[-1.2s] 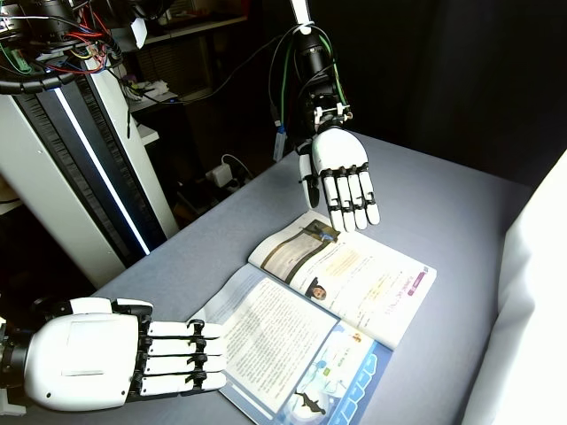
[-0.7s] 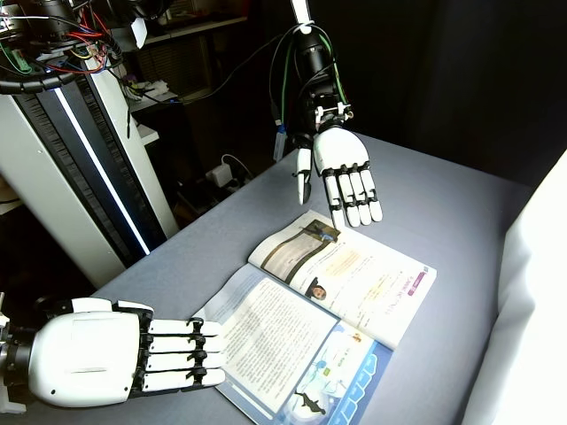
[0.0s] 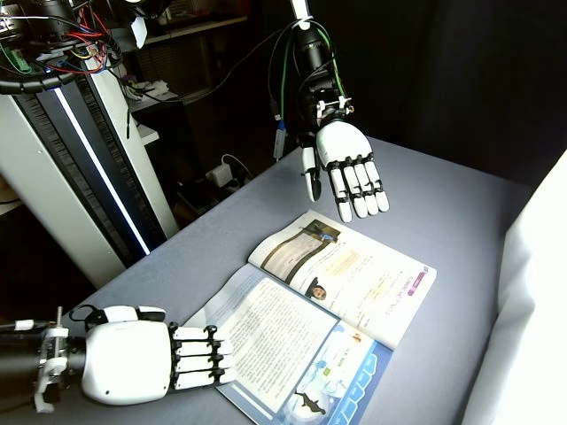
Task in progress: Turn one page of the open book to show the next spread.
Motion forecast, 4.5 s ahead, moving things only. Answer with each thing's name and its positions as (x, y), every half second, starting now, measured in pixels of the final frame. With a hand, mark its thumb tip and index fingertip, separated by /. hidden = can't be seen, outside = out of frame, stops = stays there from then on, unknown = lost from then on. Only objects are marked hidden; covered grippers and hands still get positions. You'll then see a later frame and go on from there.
book page with blue illustrated side: (285, 351) (301, 334) (316, 318) (343, 282) (345, 268) (345, 265) (345, 265) (342, 276) stops
left white robot hand: (163, 314)/(229, 334) (187, 297)/(250, 313) (211, 281)/(271, 292) (246, 229)/(309, 228) (255, 168)/(320, 147) (233, 178)/(306, 159) (204, 206)/(288, 194) (180, 261)/(261, 275) (173, 272)/(251, 293) (169, 279)/(245, 304)
right white robot hand: (315, 200)/(347, 220) (315, 198)/(348, 219) (315, 196)/(349, 217) (313, 199)/(349, 220) (312, 202)/(346, 221) (313, 200)/(347, 219) (315, 198)/(350, 217) (329, 176)/(364, 189) (325, 182)/(362, 192) (322, 186)/(361, 193)

